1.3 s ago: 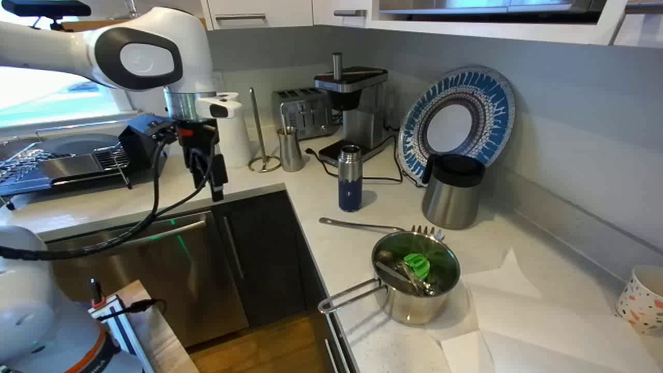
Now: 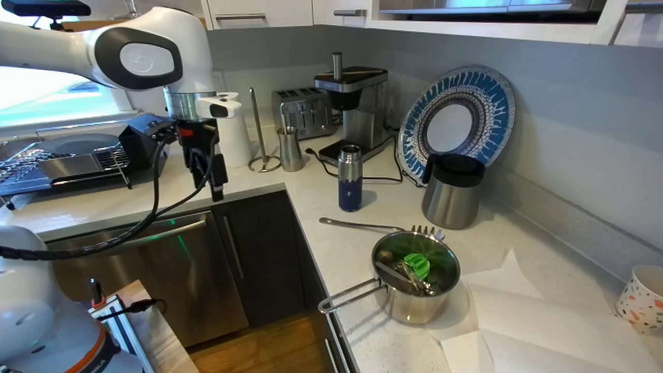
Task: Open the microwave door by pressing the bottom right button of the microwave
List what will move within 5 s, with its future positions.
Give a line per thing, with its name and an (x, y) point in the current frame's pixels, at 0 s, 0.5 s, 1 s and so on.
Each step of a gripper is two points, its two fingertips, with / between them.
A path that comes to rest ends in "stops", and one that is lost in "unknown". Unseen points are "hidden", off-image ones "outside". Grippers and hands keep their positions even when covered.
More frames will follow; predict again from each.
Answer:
black robot gripper: (218, 199)/(200, 189) (264, 149)/(250, 141) (310, 98)/(300, 93) (353, 59)/(343, 54) (388, 29)/(374, 26) (443, 9)/(425, 9) (503, 4)/(481, 4) outside outside outside outside

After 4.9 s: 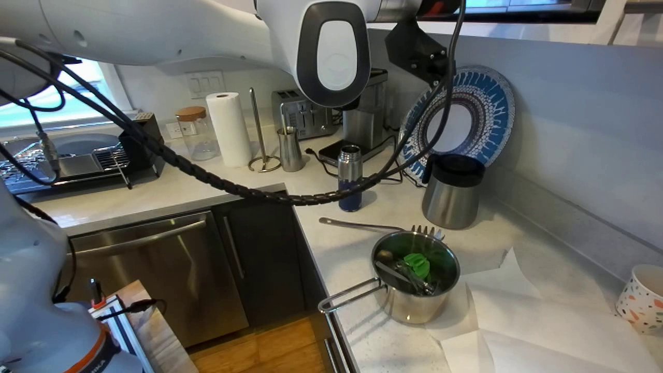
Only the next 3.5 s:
stainless steel microwave door: (468, 3) (451, 3) (441, 3) stops

